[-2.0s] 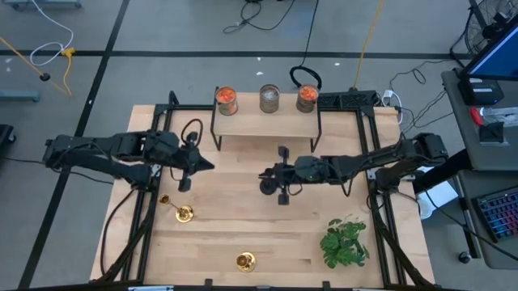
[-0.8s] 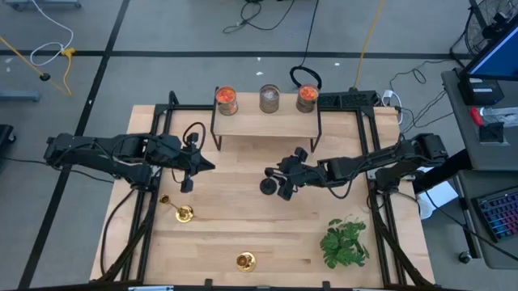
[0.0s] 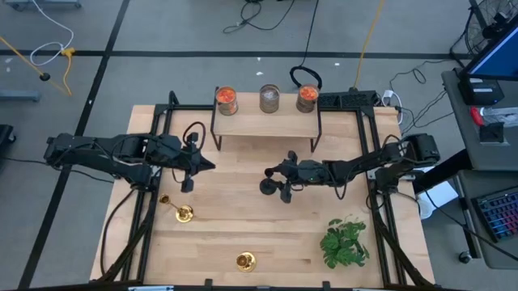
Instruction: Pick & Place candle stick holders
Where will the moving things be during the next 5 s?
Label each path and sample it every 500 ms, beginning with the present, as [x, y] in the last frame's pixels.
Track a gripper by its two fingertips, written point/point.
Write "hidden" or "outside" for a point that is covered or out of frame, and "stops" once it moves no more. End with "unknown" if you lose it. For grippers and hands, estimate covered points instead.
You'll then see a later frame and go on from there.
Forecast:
black candlestick holder: [268, 182] [269, 181] [264, 172] [262, 152] [265, 126] [267, 117] stops
robot's left gripper: [215, 165]/[215, 167] [215, 163]/[215, 165] [215, 163]/[215, 165] [217, 162]/[217, 164] [217, 162]/[217, 163] [217, 162]/[217, 163] [217, 162]/[217, 163] [217, 162]/[217, 163] [216, 163]/[216, 164] [212, 162]/[212, 163] [187, 146]/[188, 153]
robot's right gripper: [265, 180]/[268, 169] [263, 176]/[264, 171] [259, 172]/[259, 170] [257, 124]/[258, 123] [261, 103]/[262, 102] [264, 106]/[265, 105] [264, 105]/[265, 103] [265, 104]/[267, 102] [264, 109]/[269, 103] [271, 126]/[275, 118] [264, 149]/[267, 139]

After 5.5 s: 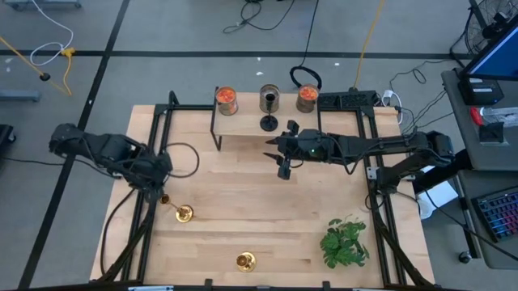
tall gold candlestick holder: [177, 209] [190, 221] [210, 244] [209, 253] [209, 253] [209, 253] [213, 251] [215, 248] [207, 228] [206, 187] [206, 144]
robot's left gripper: [160, 179]/[161, 186] [169, 202]/[168, 208] [182, 206]/[179, 213] [198, 232]/[193, 237] [210, 236]/[204, 240] [208, 240]/[203, 245] [209, 238]/[207, 240] [206, 237]/[206, 237] [195, 227]/[194, 228] [195, 179]/[195, 180] [201, 145]/[202, 146]

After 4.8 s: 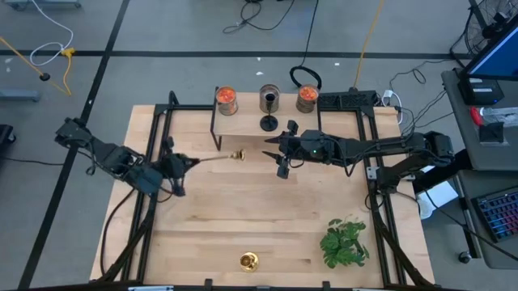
tall gold candlestick holder: [210, 159] [202, 122] [207, 104] [223, 103] [234, 105] [236, 103] [236, 102] [232, 104] [224, 109] stops
robot's left gripper: [200, 159]/[200, 161] [198, 124]/[199, 125] [206, 115]/[207, 116] [224, 115]/[225, 116] [234, 115]/[235, 116] stops

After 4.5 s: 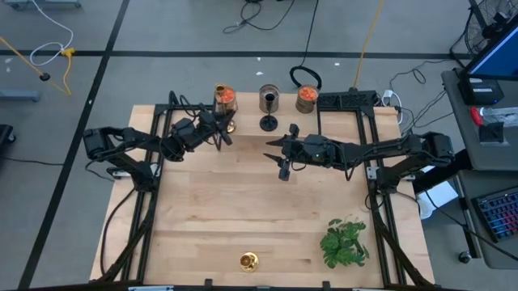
robot's left gripper: [235, 114]/[236, 115] [235, 114]/[236, 115] [234, 112]/[237, 117] [230, 112]/[235, 118] [222, 110]/[227, 116] [213, 111]/[217, 118] [211, 116]/[215, 123] stops
robot's right gripper: [263, 152]/[266, 143] [263, 152]/[266, 143] [263, 154]/[266, 145] [263, 156]/[265, 147] [263, 157]/[266, 147] [264, 176]/[263, 166] [269, 207]/[266, 197] [266, 224]/[262, 215] [253, 249]/[247, 240] [248, 260]/[241, 251] [248, 267]/[241, 259]

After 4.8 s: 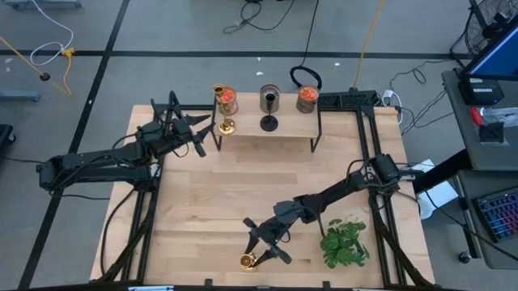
gold candlestick holder: [248, 262] [250, 262] [251, 263] [253, 262] [256, 261] [256, 261] [256, 261] [256, 261] [260, 244] [270, 197] [284, 143]
robot's right gripper: [252, 267]/[244, 258] [248, 267]/[241, 259] [244, 262]/[243, 260] [244, 260]/[243, 259] [256, 248]/[250, 241] [262, 263]/[253, 255] [255, 266]/[247, 258] [253, 264]/[252, 263] [253, 251]/[252, 250] [263, 199]/[262, 198] [280, 135]/[281, 134]

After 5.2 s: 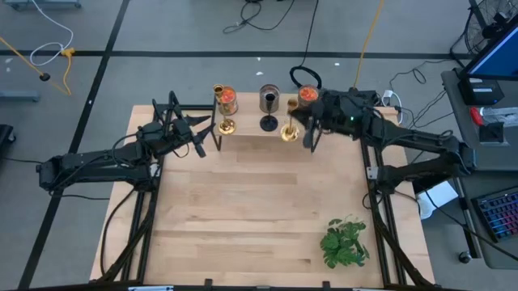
gold candlestick holder: [291, 122] [299, 108] [299, 109] [301, 109] stops
robot's left gripper: [211, 116]/[215, 124] [211, 116]/[215, 124] [211, 116]/[215, 124] [211, 116]/[215, 124] [211, 116]/[215, 124] [211, 116]/[215, 124] [201, 128]/[204, 136] [193, 136]/[195, 144] [200, 140]/[202, 147] [203, 143]/[204, 150] [204, 147]/[206, 154]
robot's right gripper: [288, 113]/[288, 112] [296, 95]/[296, 95] [297, 98]/[297, 97] [296, 103]/[298, 100] [296, 107]/[300, 100] [309, 112]/[315, 103] [320, 140]/[322, 132] [322, 155]/[323, 148] [324, 159]/[325, 153] stops

